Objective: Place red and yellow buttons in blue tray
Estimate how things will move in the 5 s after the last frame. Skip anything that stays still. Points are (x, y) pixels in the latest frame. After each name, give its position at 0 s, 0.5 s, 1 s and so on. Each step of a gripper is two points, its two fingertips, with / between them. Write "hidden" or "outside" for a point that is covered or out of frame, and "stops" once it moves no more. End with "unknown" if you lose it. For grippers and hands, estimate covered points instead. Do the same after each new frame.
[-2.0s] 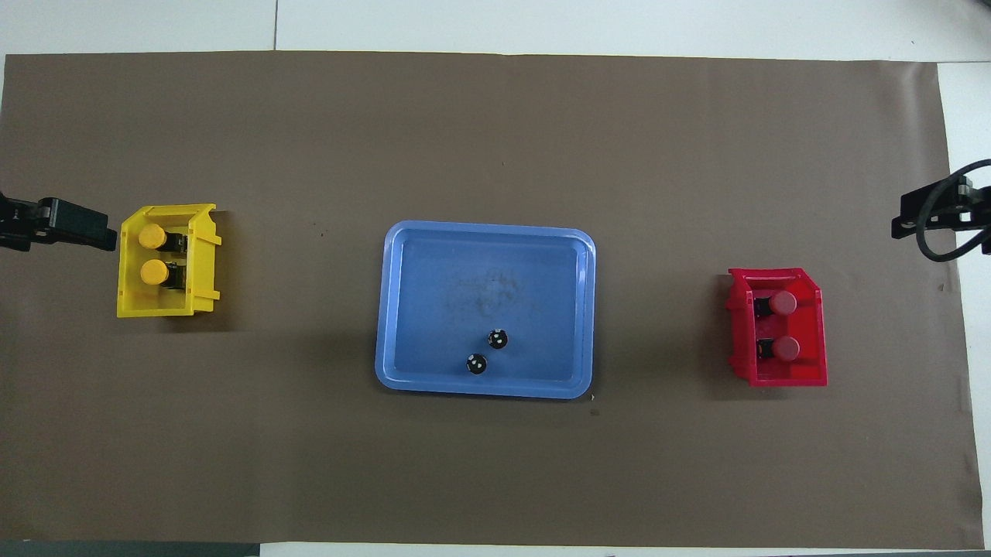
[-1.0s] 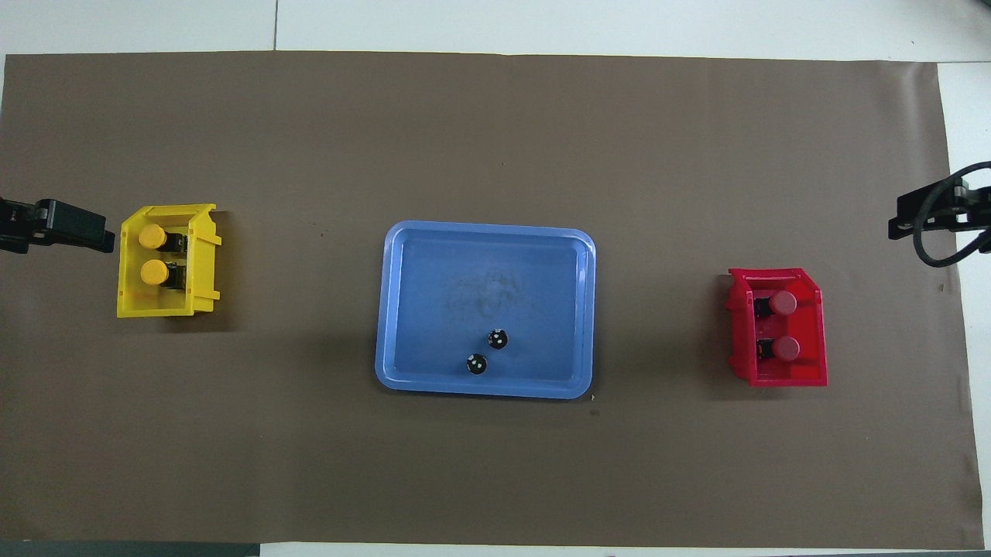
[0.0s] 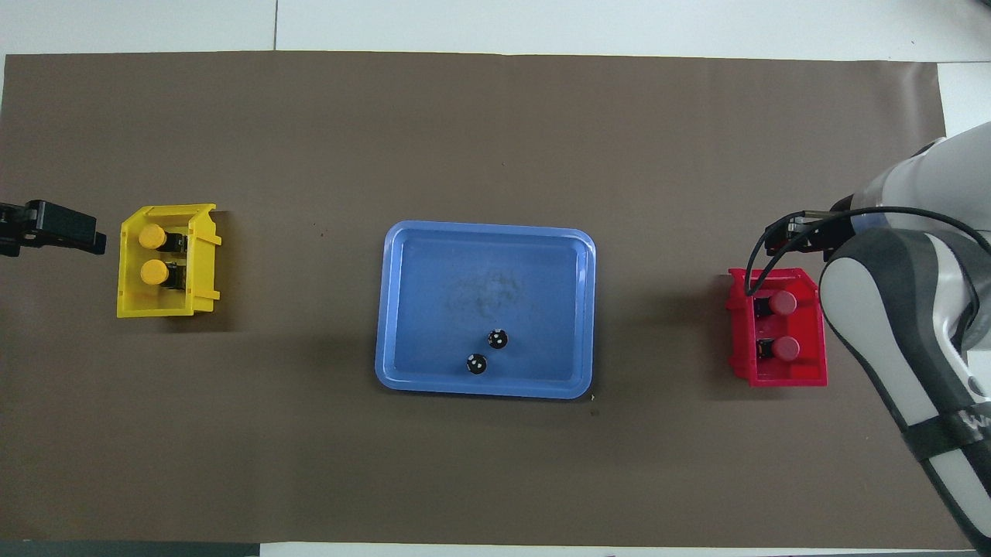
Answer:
red push button: (777, 305) (777, 305) (777, 305) (777, 305) (777, 305) (777, 305) (779, 297) (782, 254) (599, 237) hidden hidden
robot's left gripper: (94, 243)/(13, 247) (94, 243)/(13, 247) (94, 243)/(13, 247) (94, 244)/(13, 247) (95, 247)/(14, 251) (92, 248)/(11, 252) (90, 248)/(9, 253) (88, 248)/(7, 253) (82, 235)/(5, 245) (138, 227)/(84, 234) (158, 216)/(114, 222)
robot's right gripper: (819, 260)/(767, 255) (810, 280)/(762, 276) (803, 289)/(761, 286) (801, 296)/(759, 294) (801, 300)/(760, 297) (796, 304)/(764, 301) (796, 301)/(770, 299) (817, 255)/(786, 256) (599, 239)/(569, 236) (513, 283)/(486, 282) (511, 285)/(486, 284)

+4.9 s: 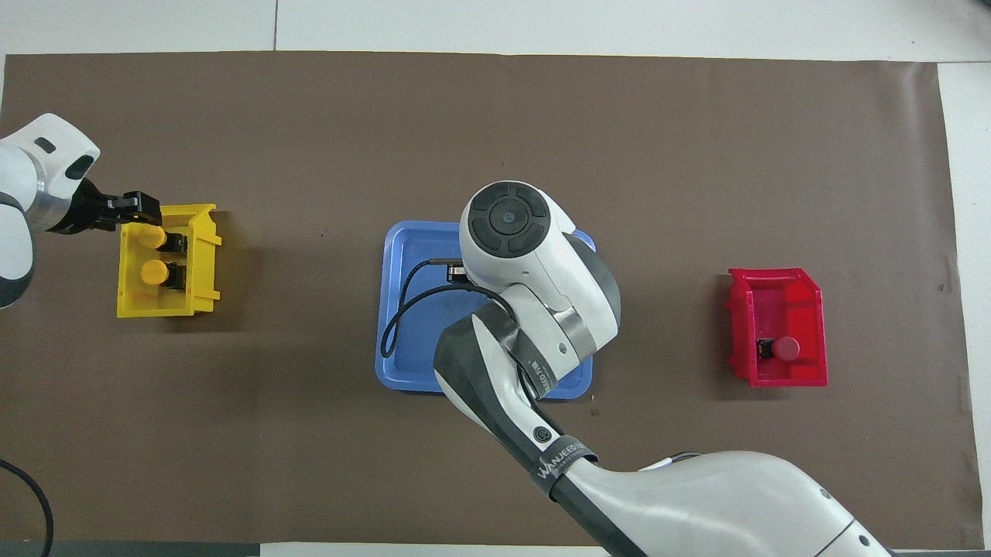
red push button: (779, 350) (779, 350) (779, 350) (779, 350) (779, 350) (779, 350) (779, 350) (779, 350) (779, 350) (788, 329) (724, 276)
yellow push button: (161, 238) (161, 238) (161, 238) (160, 238) (145, 225) (267, 221) (404, 250) (441, 270) stops
robot's left gripper: (155, 217)/(111, 222) (162, 224)/(120, 230) (170, 228)/(128, 233) (167, 231)/(136, 234) (144, 213)/(118, 217) (247, 184)/(219, 189) (420, 244)/(395, 247) (455, 261)/(431, 263) (458, 263)/(410, 268) (309, 222)/(248, 234) (139, 211)/(69, 221)
robot's right gripper: (511, 285)/(486, 284) (513, 283)/(486, 281) (530, 266)/(486, 262) (727, 260)/(673, 259) (808, 313)/(762, 314) (814, 321)/(774, 324) (806, 330)/(770, 333) (800, 339)/(766, 342) (793, 343)/(768, 345) (807, 330)/(781, 333) (748, 249)/(717, 249)

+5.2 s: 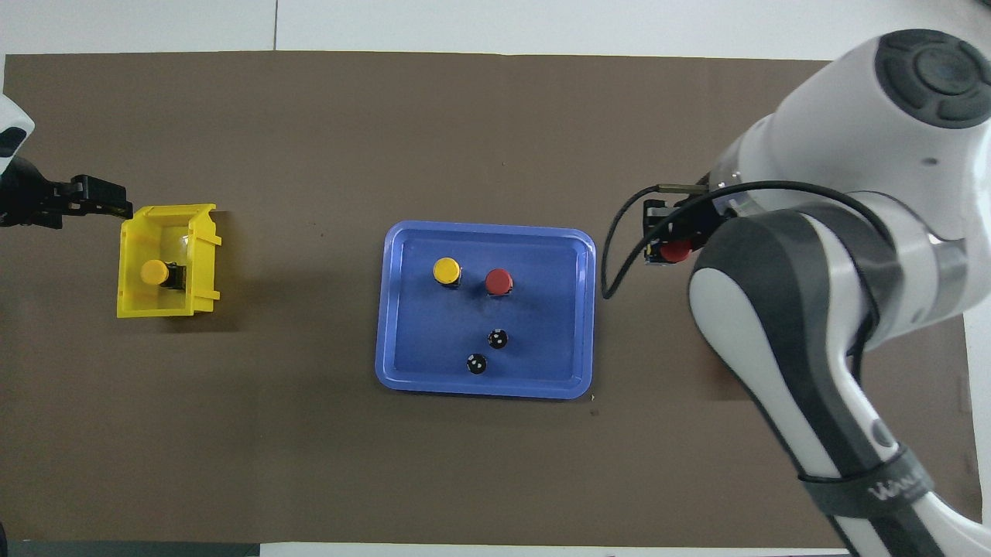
red push button: (669, 249) hidden hidden hidden hidden (561, 285) stops
yellow push button: (163, 274) (163, 274) (163, 274) (163, 274) (161, 271) (158, 255) (226, 246) (386, 274) (400, 279) stops
robot's left gripper: (120, 213)/(56, 223) (158, 240)/(108, 248) (168, 259)/(121, 267) (172, 266)/(126, 273) (170, 268)/(137, 273) (142, 252)/(116, 256) (265, 230)/(237, 236) (409, 266)/(384, 272) (411, 269)/(387, 275) (416, 268)/(383, 276) (402, 256)/(341, 271)
robot's right gripper: (643, 240)/(613, 236) (576, 258)/(550, 255) (571, 273)/(546, 270) (584, 276)/(543, 273) (670, 226)/(603, 216) (872, 242)/(786, 224) outside/(909, 245) outside/(919, 255) outside/(924, 250) stops

